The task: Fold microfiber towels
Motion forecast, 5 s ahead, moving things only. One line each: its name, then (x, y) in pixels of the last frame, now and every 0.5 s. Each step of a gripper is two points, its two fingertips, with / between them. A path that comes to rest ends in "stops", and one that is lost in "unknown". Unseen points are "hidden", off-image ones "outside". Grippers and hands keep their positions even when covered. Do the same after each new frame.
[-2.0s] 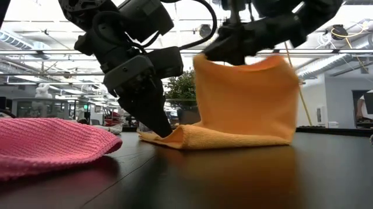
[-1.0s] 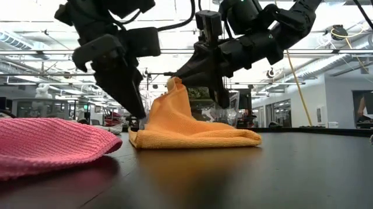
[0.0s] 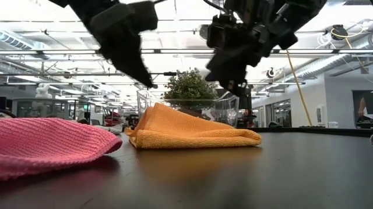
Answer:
orange microfiber towel: (186, 129) (186, 129) (188, 131) (188, 131) (188, 131) (188, 132) (191, 135) (192, 135) stops
robot's left gripper: (154, 86)/(154, 85) (162, 106)/(161, 105) (152, 138)/(149, 139) stops
robot's right gripper: (208, 69)/(207, 78) (208, 74)/(208, 74) (208, 87)/(208, 87) (214, 132)/(214, 132) (244, 127)/(244, 127) (187, 105)/(187, 105) (182, 142)/(182, 142) (214, 124)/(214, 124) (178, 117)/(178, 117) (156, 134)/(156, 134) (170, 140)/(170, 140)

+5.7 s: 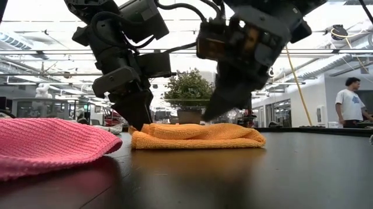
orange microfiber towel: (196, 136) (196, 136) (194, 135) (197, 136) (200, 137) (202, 137) (204, 137) (209, 138) (217, 139) (224, 139) (229, 138)
robot's left gripper: (154, 137)/(152, 138) (153, 137)/(152, 138) (153, 137)/(151, 138) (152, 138)/(155, 136) (140, 137)/(142, 132) (190, 99)/(193, 93) (161, 132)/(163, 131) (164, 150)/(167, 150) (165, 150)/(169, 149) (166, 150)/(170, 148) (162, 152)/(167, 148)
robot's right gripper: (206, 121)/(206, 121) (222, 135)/(222, 135) (216, 81)/(216, 81) (230, 116)/(230, 116) (255, 148)/(255, 148) (233, 99)/(233, 99) (235, 110)/(235, 110) (226, 127)/(226, 127) (304, 148)/(304, 148) (263, 104)/(263, 104) (265, 144)/(265, 144)

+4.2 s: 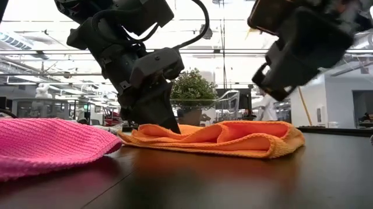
orange microfiber towel: (220, 139) (226, 139) (232, 138) (227, 139) (227, 139) (227, 139) (227, 139) (227, 139) (226, 139) (221, 138) (217, 138)
robot's left gripper: (166, 150)/(169, 149) (166, 150)/(171, 148) (167, 147)/(172, 141) (180, 122)/(185, 116) (163, 117)/(165, 116) (158, 121)/(158, 121) (155, 124)/(154, 123) (155, 125)/(155, 125) (158, 125)/(158, 125) (158, 128)/(158, 128) (160, 126)/(161, 124)
robot's right gripper: (271, 87)/(271, 87) (260, 127)/(260, 127) (254, 140)/(254, 140) (249, 88)/(248, 90) (256, 108)/(253, 112) (253, 129)/(251, 130) (254, 135)/(252, 136) (259, 132)/(256, 134) (261, 133)/(258, 136) (264, 135)/(262, 137) (268, 136)/(264, 138)

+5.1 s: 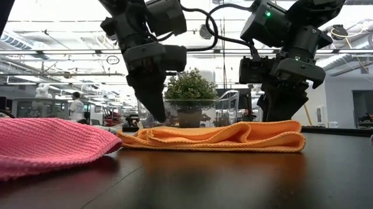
orange microfiber towel: (216, 138) (216, 138) (216, 138) (216, 138) (216, 138) (218, 138) (220, 138) (221, 138) (214, 133) (200, 117) (190, 98)
robot's left gripper: (163, 122)/(163, 120) (167, 120)/(166, 119) (167, 121)/(165, 121) (168, 122)/(167, 121) (174, 123)/(174, 123) (166, 140)/(165, 140) (161, 148)/(160, 148) (161, 148)/(161, 148) (163, 128)/(163, 128) (169, 92)/(169, 92) (168, 72)/(168, 72)
robot's right gripper: (268, 136)/(265, 138) (268, 136)/(265, 138) (267, 136)/(266, 139) (269, 136)/(267, 139) (269, 136)/(267, 139) (270, 136)/(268, 139) (270, 137)/(268, 139) (271, 138)/(270, 139) (261, 120)/(261, 120) (241, 90)/(241, 90) (219, 66)/(219, 66)

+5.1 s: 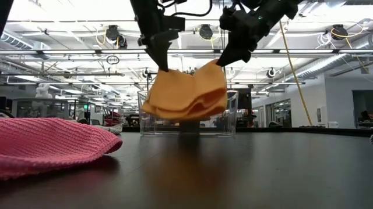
orange microfiber towel: (188, 94) (190, 84) (191, 92) (194, 111) (195, 114) (195, 116) (196, 118) (197, 119) (197, 119) (200, 119) (206, 119)
clear plastic bin: (188, 114) (188, 114) (188, 114) (188, 114) (188, 114) (188, 114) (188, 114) (189, 114) (190, 114) (192, 114) (195, 113)
robot's left gripper: (166, 72)/(166, 72) (163, 79)/(163, 79) (165, 91)/(165, 91) (162, 97)/(162, 97) (161, 99)/(161, 99) (164, 94)/(166, 94) (160, 88)/(163, 89) (146, 63)/(149, 65) (119, 39)/(122, 40) stops
robot's right gripper: (218, 65)/(218, 65) (221, 68)/(221, 68) (225, 78)/(225, 78) (225, 89)/(225, 89) (223, 89)/(223, 89) (225, 89)/(226, 89) (220, 79)/(222, 79) (200, 78)/(200, 78) (204, 116)/(204, 116) (204, 121)/(204, 121) (203, 122)/(203, 122)

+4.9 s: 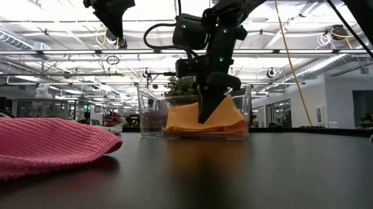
clear plastic bin: (194, 113) (200, 114) stops
robot's left gripper: (118, 37)/(122, 38) (119, 36)/(122, 37) (135, 38)/(139, 38) (184, 67)/(186, 68) (198, 105)/(198, 105) (194, 120)/(194, 120) (192, 127)/(192, 127) (185, 83)/(185, 83) (159, 71)/(159, 72) (162, 72)/(163, 72) (171, 69)/(172, 69)
robot's right gripper: (203, 122)/(203, 122) (204, 113)/(204, 113) (202, 75)/(202, 75) (221, 35)/(221, 35) (227, 15)/(227, 15) (228, 25)/(228, 25) (227, 25)/(227, 25) (225, 39)/(225, 39) (226, 94)/(226, 92) (226, 96)/(225, 94) (231, 103)/(229, 101)

